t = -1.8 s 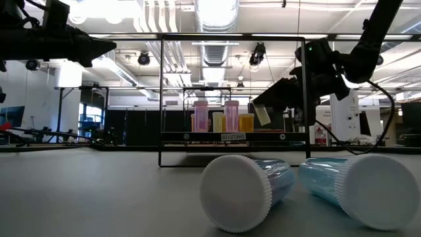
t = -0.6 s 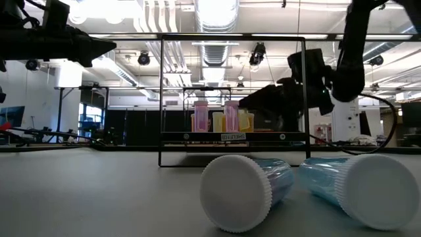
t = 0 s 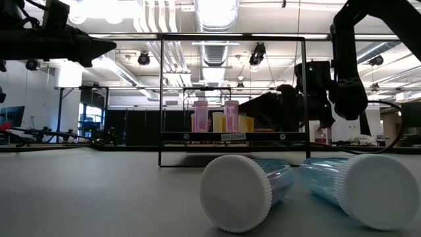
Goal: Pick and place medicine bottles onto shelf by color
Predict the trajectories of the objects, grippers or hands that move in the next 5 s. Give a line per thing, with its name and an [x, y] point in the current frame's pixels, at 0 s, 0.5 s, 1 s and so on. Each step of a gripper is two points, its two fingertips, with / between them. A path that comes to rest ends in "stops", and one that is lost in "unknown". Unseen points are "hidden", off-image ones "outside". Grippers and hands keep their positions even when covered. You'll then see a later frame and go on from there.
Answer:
right gripper: [234, 109]/[237, 111] [238, 112]/[241, 114] [239, 114]/[241, 116] [238, 115]/[241, 117] [239, 118]/[243, 120] [241, 121]/[245, 123] [244, 119]/[248, 122] [254, 117]/[259, 120] [263, 107]/[269, 114] [265, 100]/[273, 109] [288, 88]/[305, 99]

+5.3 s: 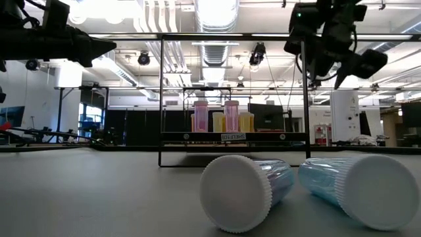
blue pill bottle: [359, 189] [359, 189] [359, 189] [359, 189] [359, 189] [359, 189] [359, 189] [368, 189] [374, 188] [372, 188] [370, 188]
right gripper: [312, 82]/[335, 89] [334, 87]/[364, 90] [347, 85]/[381, 87] [352, 80]/[393, 83] [356, 85]/[408, 88] [352, 101]/[420, 104] [327, 127]/[420, 137] [323, 176]/[420, 181] [329, 205]/[417, 204] [334, 207]/[411, 203] [338, 208]/[405, 203]

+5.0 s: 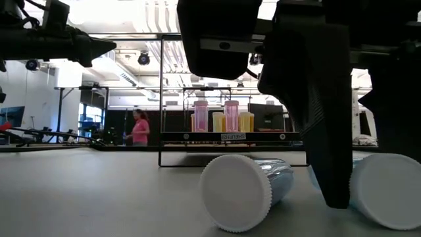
blue pill bottle: [370, 188] [367, 187] [364, 186] [360, 186] [363, 187] [365, 85] [371, 28] [350, 51] [315, 74] [289, 81] [269, 86]
right gripper: [338, 208]/[405, 203] [329, 204]/[396, 200] [319, 200]/[387, 197] [310, 196]/[378, 194] [315, 197]/[379, 195] [330, 102]/[376, 102] [350, 45]/[380, 44] [340, 57]/[358, 59] [308, 76]/[319, 79] [281, 81]/[290, 83] [262, 86]/[268, 88]

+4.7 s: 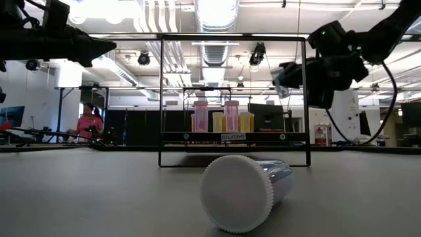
blue pill bottle: [280, 83] [262, 88] [252, 99] [247, 106] [242, 108] [238, 111] [232, 116] [229, 118] stops
right gripper: [272, 82]/[280, 84] [255, 88]/[260, 90] [245, 98]/[250, 101] [240, 104]/[244, 107] [236, 106]/[240, 109] [232, 108]/[236, 111] [227, 112]/[231, 115] [224, 113]/[228, 116] stops

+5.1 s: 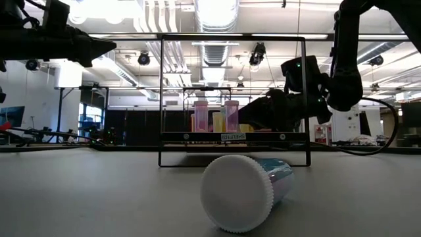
blue pill bottle: [228, 118] [230, 119] [233, 121] [236, 121] [239, 121] [240, 121] [240, 121] [239, 121] [235, 121] stops
right gripper: [224, 115]/[228, 117] [226, 116]/[230, 118] [228, 121]/[232, 123] [230, 119]/[234, 121] [234, 118]/[237, 120] [236, 118]/[239, 120] [236, 118]/[239, 120] [234, 117]/[237, 119] [229, 115]/[232, 117] stops

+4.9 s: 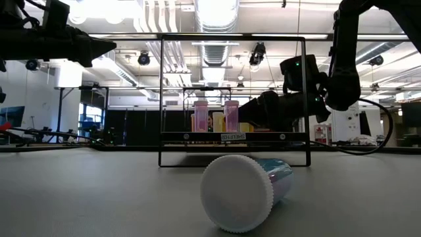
right gripper: [227, 114]/[230, 117] [224, 113]/[227, 115] [226, 117]/[230, 119] [233, 117]/[237, 119] [246, 115]/[251, 118] [265, 109]/[271, 114] [273, 104]/[282, 109] [270, 80]/[281, 94] [303, 61]/[320, 83] [350, 57]/[385, 79] [364, 58]/[416, 78]

